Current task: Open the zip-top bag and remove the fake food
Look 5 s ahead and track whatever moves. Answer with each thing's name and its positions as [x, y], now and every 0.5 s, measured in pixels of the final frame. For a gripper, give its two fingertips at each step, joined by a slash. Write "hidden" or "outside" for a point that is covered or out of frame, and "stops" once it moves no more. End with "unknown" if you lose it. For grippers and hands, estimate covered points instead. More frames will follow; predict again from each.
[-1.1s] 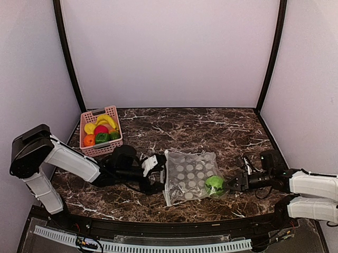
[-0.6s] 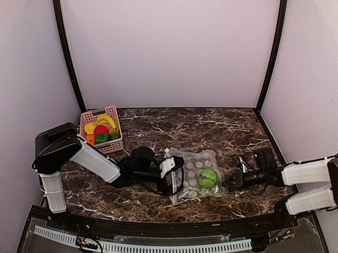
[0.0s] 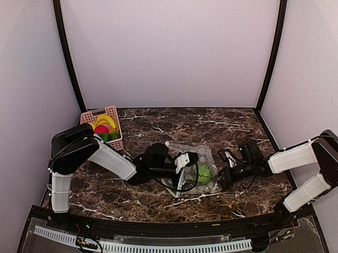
clear dotted zip-top bag: [192, 170] [187, 170] [188, 169] [191, 164] [191, 164] [191, 164] [190, 162] [189, 159] [188, 156] stops
green toy watermelon: [202, 174] [199, 174] [179, 170] [156, 151] [122, 120] [96, 111] hidden [101, 122] [101, 122] hidden hidden
robot's left gripper: [196, 164]/[200, 184] [200, 168]/[202, 185] [178, 163]/[183, 180] [153, 141]/[162, 157] [115, 115]/[130, 120] [87, 111]/[102, 109] [90, 112]/[105, 110] [90, 112]/[107, 111] [116, 113]/[134, 115] [139, 128]/[157, 133] [115, 138]/[134, 139]
robot's right gripper: [213, 180]/[213, 180] [208, 179]/[208, 179] [215, 174]/[215, 174] [220, 171]/[220, 171] [220, 171]/[220, 171] [219, 171]/[219, 171] [219, 171]/[219, 171] [218, 166]/[219, 166] [215, 156]/[219, 156] [218, 149]/[228, 148] [222, 157]/[232, 154]

